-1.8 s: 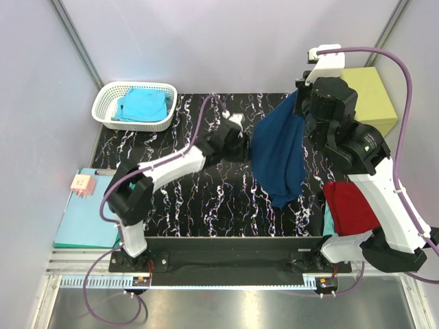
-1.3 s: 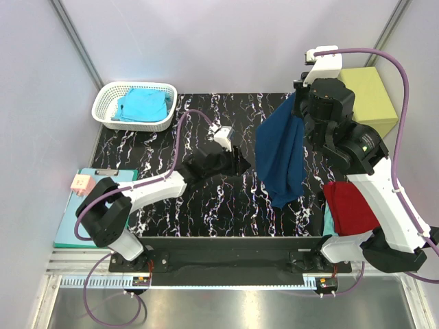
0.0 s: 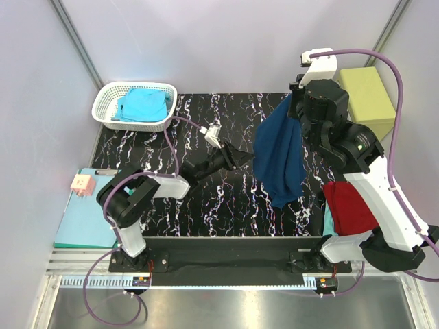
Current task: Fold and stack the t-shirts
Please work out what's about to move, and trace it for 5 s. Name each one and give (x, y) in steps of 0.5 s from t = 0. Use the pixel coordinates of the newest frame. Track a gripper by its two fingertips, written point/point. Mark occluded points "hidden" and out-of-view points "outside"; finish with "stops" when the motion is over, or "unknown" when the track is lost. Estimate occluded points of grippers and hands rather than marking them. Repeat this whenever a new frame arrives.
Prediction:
dark blue t-shirt with cartoon mouse print: (280, 152) (280, 153) (280, 153) (278, 153) (278, 153) (279, 153) (279, 154) (280, 154) (278, 155) (256, 150) (205, 136)
left gripper: (250, 159)/(254, 156) (254, 159)/(258, 156) (259, 160)/(262, 157) (258, 158)/(260, 156) (252, 150)/(255, 148) (253, 144)/(255, 142) (256, 147)/(258, 145) (257, 146)/(259, 144) (252, 137)/(254, 135) (226, 102)/(229, 100) (184, 55)/(187, 52)
right gripper: (290, 95)/(293, 93) (289, 96)/(292, 94) (288, 96)/(291, 94) (288, 96)/(291, 94) (288, 96)/(291, 94) (287, 97)/(290, 95) (287, 97)/(290, 95) (287, 97)/(289, 95) (287, 100)/(291, 99) (282, 106)/(297, 105) (273, 113)/(300, 113)

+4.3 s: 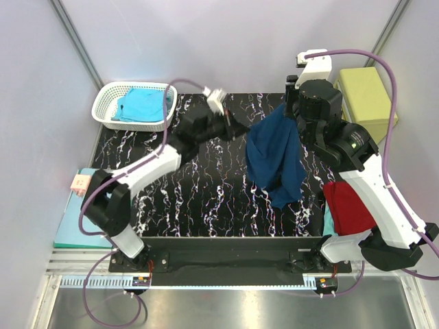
dark blue t-shirt with cartoon mouse print: (276, 156) (232, 141) (195, 144) (188, 150) (185, 152) (183, 154) (183, 155) (184, 155) (183, 155) (189, 152) (228, 137)
left gripper: (248, 130)/(250, 128) (199, 68)/(201, 65) (183, 60)/(185, 56) (171, 66)/(173, 63) (158, 72)/(160, 68) (147, 77)/(150, 74) (152, 81)/(154, 78) (153, 84)/(155, 81) (151, 86)/(153, 83) (150, 88)/(152, 85) (152, 94)/(154, 91)
right gripper: (287, 103)/(293, 102) (276, 110)/(303, 110) (264, 128)/(289, 129) (252, 157)/(266, 151) (240, 186)/(243, 172) (227, 211)/(220, 190) (207, 214)/(196, 194) (198, 213)/(186, 196) (197, 209)/(186, 195) (198, 182)/(196, 179) (270, 93)/(272, 91)

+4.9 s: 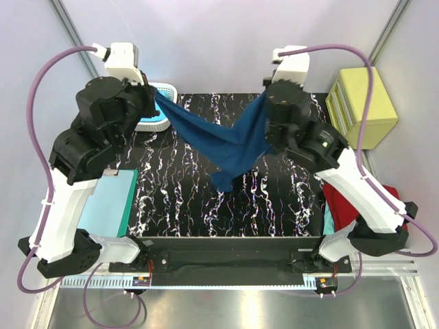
dark blue t-shirt with cartoon mouse print: (226, 139) (240, 121) (257, 126) (282, 141) (306, 154) (264, 154) (267, 154) (266, 151) (266, 152) (265, 154) (263, 155)
left gripper: (154, 93)/(156, 90) (136, 101)/(137, 98) (144, 111)/(145, 107) (167, 129)/(167, 119) (198, 149)/(197, 128) (238, 175)/(245, 159) (251, 197)/(265, 183) (267, 197)/(276, 186) (258, 192)/(267, 180) (248, 190)/(256, 175) (242, 187)/(249, 168)
right gripper: (265, 95)/(268, 93) (312, 75)/(315, 73) (340, 81)/(343, 79) (320, 90)/(323, 88) (301, 99)/(304, 97) (281, 102)/(284, 100) (268, 106)/(271, 104) stops

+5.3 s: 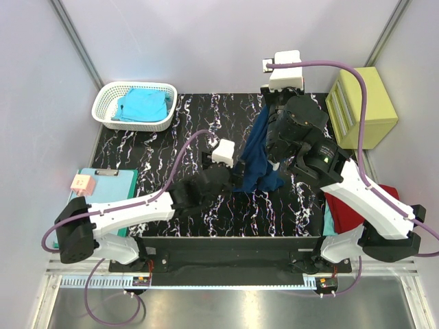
dark blue t-shirt with cartoon mouse print: (261, 156) (261, 156) (261, 157) (261, 158) (260, 158) (258, 159) (243, 154) (219, 139) (213, 136) (221, 139) (228, 142)
left gripper: (239, 185)/(244, 164) (233, 182)/(240, 163) (235, 182)/(241, 163) (242, 185)/(245, 166) (239, 182)/(243, 170) (232, 175)/(235, 168) (202, 146)/(204, 142) (159, 111)/(161, 108) (141, 112)/(144, 109) (144, 108)/(146, 105) (147, 105)/(149, 102)
right gripper: (266, 107)/(269, 105) (266, 107)/(269, 105) (266, 107)/(268, 105) (265, 108)/(268, 106) (265, 108)/(268, 106) (264, 108)/(267, 106) (263, 105)/(266, 103) (263, 97)/(267, 95) (268, 92)/(272, 90) (286, 89)/(290, 87) (303, 86)/(307, 84)

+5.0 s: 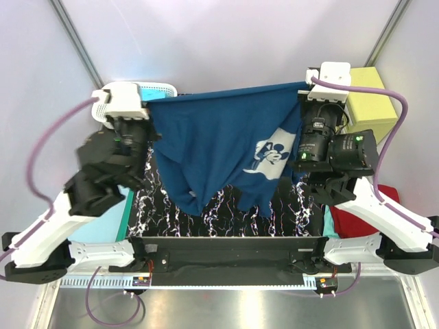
dark blue t-shirt with cartoon mouse print: (228, 142) (226, 138) (228, 136) (234, 139) (237, 141) (237, 141) (237, 141) (237, 141) (238, 141) (240, 143) (243, 147)
left gripper: (146, 105)/(149, 102) (159, 101)/(161, 99) (173, 95)/(176, 92) (172, 89)/(187, 87) (181, 111)/(200, 110) (201, 149)/(215, 148) (204, 165)/(217, 165) (207, 170)/(220, 162) (208, 172)/(221, 164) (209, 177)/(221, 172) (214, 188)/(225, 187)
right gripper: (304, 86)/(307, 84) (284, 91)/(287, 89) (267, 91)/(271, 89) (275, 92)/(283, 91) (269, 120)/(282, 120) (245, 163)/(260, 164) (240, 190)/(255, 192) (244, 205)/(258, 204) (253, 204)/(261, 205) (264, 205)/(269, 206) (272, 207)/(276, 209)

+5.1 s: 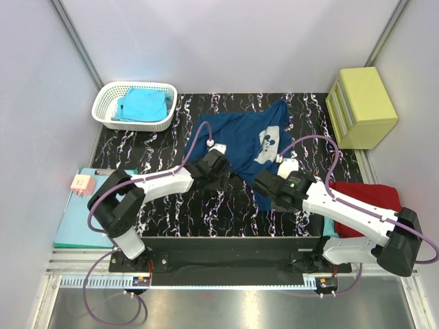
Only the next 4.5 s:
dark blue t-shirt with cartoon mouse print: (243, 147) (242, 147) (243, 148) (237, 150) (233, 151) stops
left gripper: (215, 189)/(226, 188) (216, 184)/(220, 182) (193, 159)/(196, 158) (183, 141)/(187, 139) (176, 125)/(180, 124) (162, 145)/(175, 139) (164, 165)/(175, 160) (167, 166)/(176, 162) (166, 167)/(173, 162) (165, 167)/(171, 162)
right gripper: (272, 207)/(276, 208) (272, 207)/(276, 208) (274, 208)/(278, 209) (278, 207)/(282, 208) (282, 205)/(286, 207) (281, 206)/(288, 209) (279, 206)/(289, 209) stops

